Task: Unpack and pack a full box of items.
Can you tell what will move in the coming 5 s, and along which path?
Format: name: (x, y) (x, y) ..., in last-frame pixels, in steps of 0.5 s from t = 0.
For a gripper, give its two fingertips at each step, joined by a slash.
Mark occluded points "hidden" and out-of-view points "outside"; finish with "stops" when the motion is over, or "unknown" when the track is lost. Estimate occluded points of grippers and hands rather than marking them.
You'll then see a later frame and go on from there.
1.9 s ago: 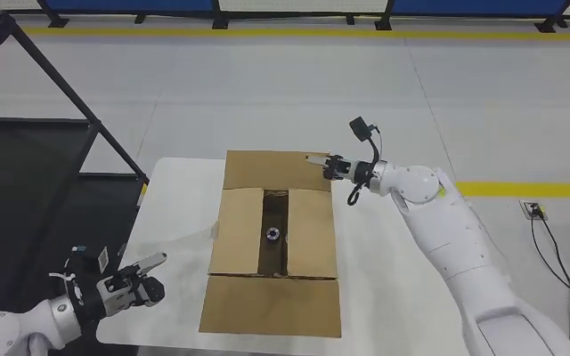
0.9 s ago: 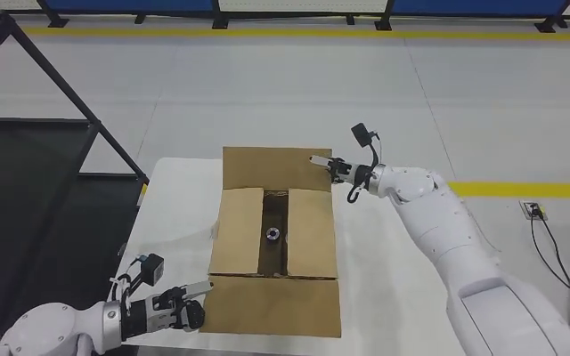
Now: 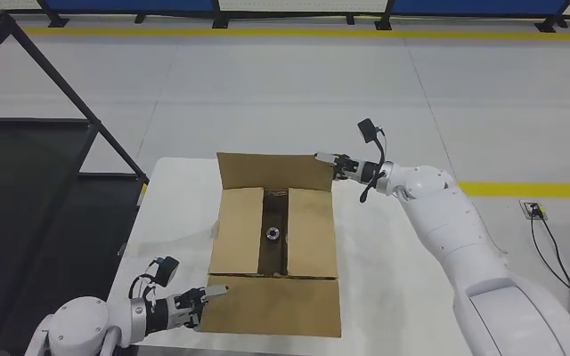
left gripper: (228, 288)/(212, 319) (217, 258)/(213, 293) (221, 219)/(222, 258) (236, 197)/(233, 235) (247, 190)/(240, 226) (256, 189)/(246, 223) (260, 185)/(249, 221) (240, 173)/(238, 212) (189, 164)/(209, 207) (178, 209)/(200, 246) (181, 227)/(201, 263)
right gripper: (314, 156)/(326, 175) (315, 155)/(327, 174) (311, 160)/(324, 176) (306, 173)/(321, 189) (303, 185)/(319, 205) (300, 193)/(315, 214) (299, 201)/(313, 220) (299, 212)/(314, 229) (301, 218)/(314, 232) (297, 218)/(312, 233) (296, 216)/(312, 230)

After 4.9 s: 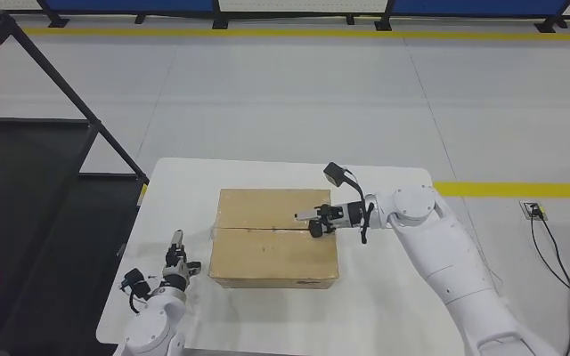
clear tape strip: (176, 242) (176, 242) (174, 236) (171, 230) (174, 223) (186, 214) (198, 205) (215, 201) (235, 200) (249, 201) (255, 206)
left gripper: (180, 231)/(200, 266) (183, 214)/(204, 248) (167, 206)/(195, 236) (150, 197)/(186, 224) (148, 188)/(185, 214) (167, 178)/(195, 205) (187, 169)/(205, 197) (220, 166)/(222, 193) (262, 169)/(244, 193) (293, 170)/(261, 193) (306, 176)/(269, 196)
right gripper: (295, 216)/(312, 231) (299, 214)/(315, 230) (301, 216)/(316, 231) (302, 217)/(317, 232) (304, 218)/(318, 233) (306, 216)/(320, 232) (308, 215)/(321, 232) (312, 215)/(324, 232) (317, 215)/(327, 232) (330, 215)/(337, 232) (351, 214)/(352, 231)

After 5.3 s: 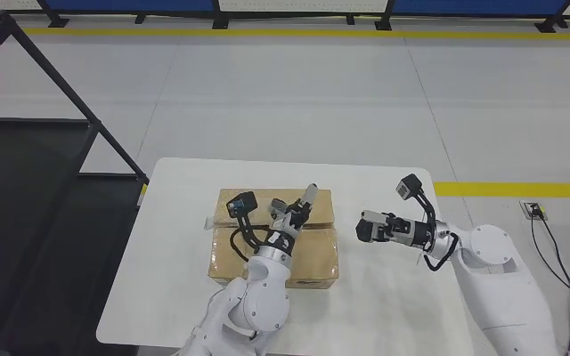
clear tape strip: (258, 211) (266, 215) (274, 218) (281, 220) (283, 220) (284, 220) (286, 220) (288, 220) (289, 220) (288, 222) (286, 224)
left gripper: (314, 184)/(275, 202) (327, 201)/(280, 206) (341, 205)/(293, 207) (355, 209)/(305, 209) (354, 212)/(304, 210) (353, 215)/(303, 212) (359, 226)/(315, 205) (371, 235)/(329, 203) (372, 238)/(332, 202) (334, 228)/(286, 202) (241, 222)/(180, 219)
right gripper: (361, 214)/(359, 231) (369, 214)/(363, 232) (376, 217)/(368, 234) (383, 220)/(373, 236) (394, 218)/(382, 234) (405, 216)/(390, 233) (423, 222)/(403, 238) (429, 224)/(408, 240) (436, 220)/(412, 235) (439, 211)/(412, 224) (419, 198)/(393, 215)

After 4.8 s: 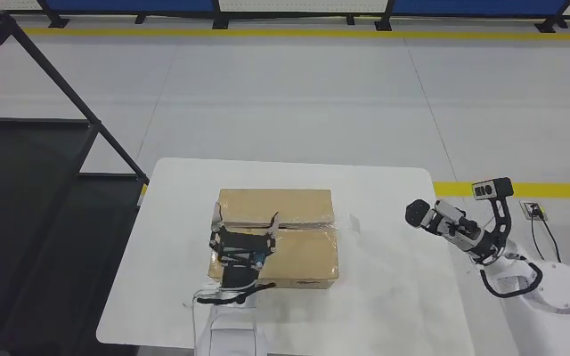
left gripper: (277, 213)/(217, 203) (186, 235)/(124, 243) (160, 235)/(98, 254) (150, 234)/(87, 257) (148, 238)/(85, 260) (164, 247)/(104, 264) (175, 253)/(117, 266) (181, 262)/(126, 272) (187, 268)/(134, 274) (197, 262)/(145, 264) (207, 256)/(156, 256)
right gripper: (436, 203)/(408, 213) (393, 191)/(370, 218) (334, 193)/(334, 222) (302, 202)/(314, 229) (286, 205)/(299, 231) (257, 208)/(275, 231) (230, 210)/(252, 232) (204, 210)/(229, 232) (197, 206)/(223, 230) (221, 201)/(242, 227) (249, 201)/(268, 227)

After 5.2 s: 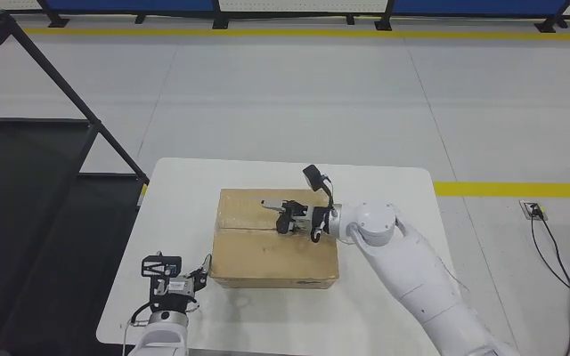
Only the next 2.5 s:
left gripper: (210, 255)/(159, 253) (212, 254)/(163, 251) (213, 254)/(164, 252) (204, 249)/(153, 250) (194, 245)/(142, 249) (185, 241)/(131, 247)
right gripper: (261, 203)/(280, 228) (316, 197)/(323, 228) (340, 190)/(340, 223) (362, 188)/(355, 221) (383, 186)/(369, 219) (404, 183)/(384, 217)

